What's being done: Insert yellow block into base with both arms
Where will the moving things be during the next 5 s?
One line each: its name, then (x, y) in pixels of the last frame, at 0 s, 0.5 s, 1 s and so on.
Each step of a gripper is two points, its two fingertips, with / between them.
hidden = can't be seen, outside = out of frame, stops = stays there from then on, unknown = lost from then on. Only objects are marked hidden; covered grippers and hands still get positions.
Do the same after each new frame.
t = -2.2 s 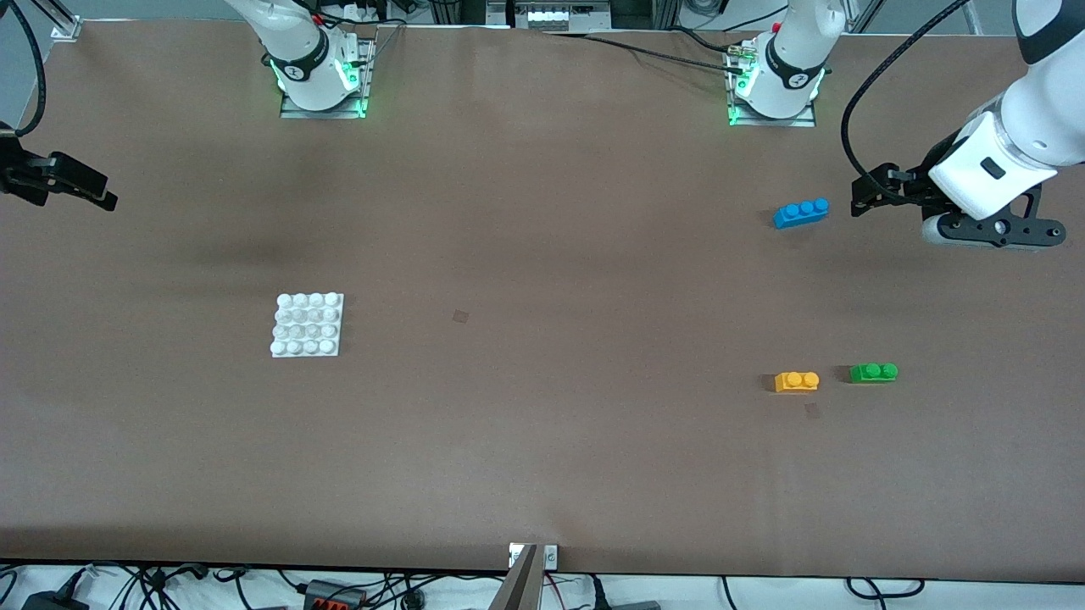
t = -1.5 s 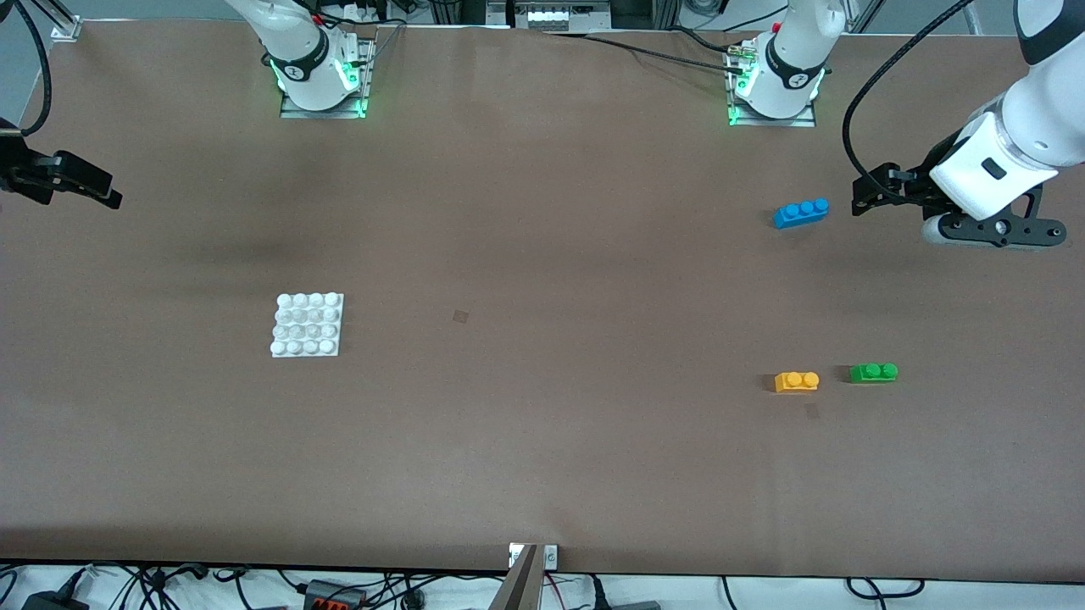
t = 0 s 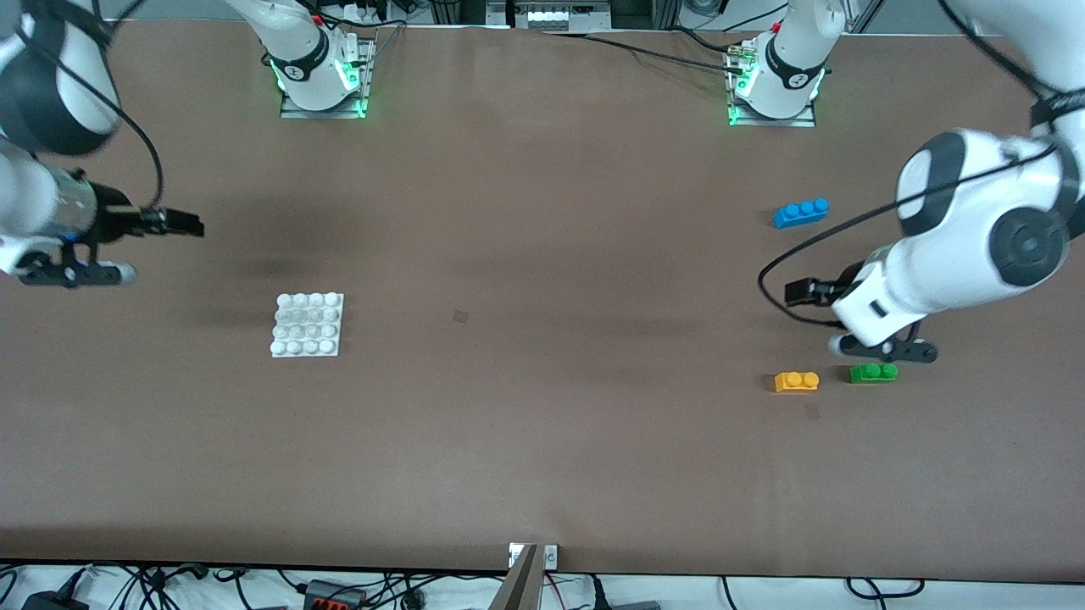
white studded base: (307, 324) (307, 324) (307, 324) (307, 324) (326, 322) (350, 319) (407, 312) (503, 303) (554, 303) (573, 303) (577, 303)
robot's left gripper: (788, 302)/(843, 307) (764, 348)/(813, 353) (770, 370)/(818, 377) (778, 378)/(826, 388) (777, 380)/(824, 389) (775, 381)/(822, 390) (774, 379)/(820, 388) (773, 379)/(819, 387) (774, 377)/(818, 385) stops
robot's right gripper: (143, 231)/(198, 231) (231, 299)/(277, 298) (270, 307)/(310, 309) (263, 318)/(300, 319) (269, 320)/(295, 321) (281, 320)/(307, 320) (380, 302)/(408, 304) (474, 302)/(496, 304) (527, 298)/(547, 301) (540, 299)/(561, 300) (493, 283)/(522, 284)

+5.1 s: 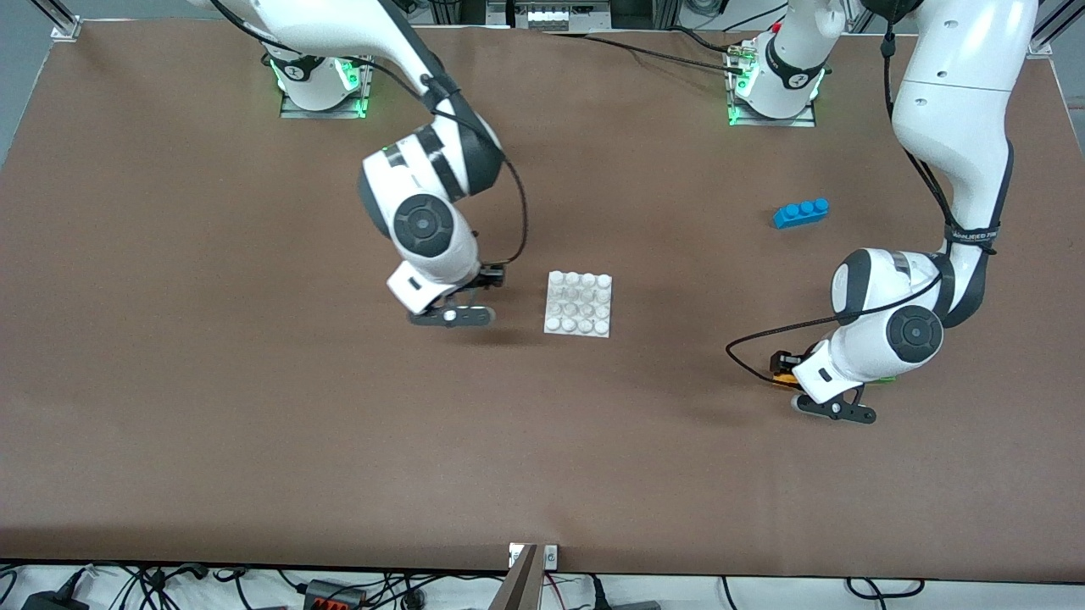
yellow block: (793, 376) (759, 357) (693, 326) (648, 305) hidden hidden (586, 293) stops
robot's left gripper: (776, 372)/(809, 378) (749, 354)/(783, 363) (671, 319)/(705, 327) (603, 288)/(637, 295) (578, 295)/(611, 300) (571, 292)/(603, 297) (567, 289)/(599, 295) stops
robot's right gripper: (452, 284)/(486, 284) (301, 280)/(357, 272) (142, 261)/(206, 244) (77, 250)/(146, 232) (61, 219)/(127, 208) (67, 201)/(136, 198) (49, 196)/(115, 195) stops

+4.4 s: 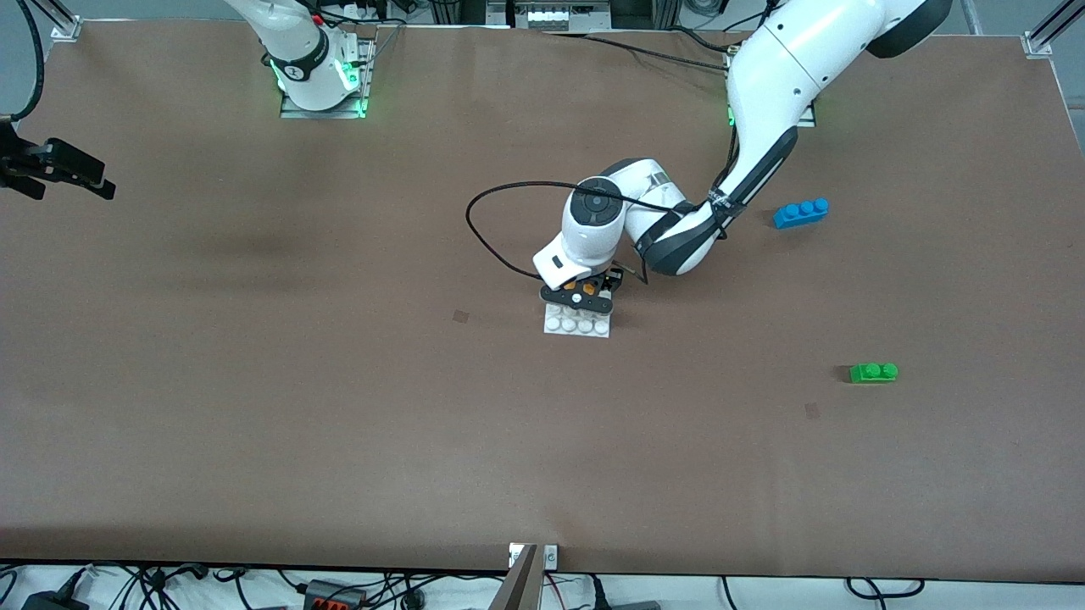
robot's left gripper: (563, 283)/(594, 290) (563, 283)/(594, 290) (564, 284)/(595, 290) (567, 285)/(598, 291) (571, 287)/(602, 292) (567, 286)/(610, 294) (600, 306)/(648, 309) (675, 308)/(728, 313) (742, 279)/(801, 284) (830, 211)/(894, 211) (851, 207)/(915, 211)

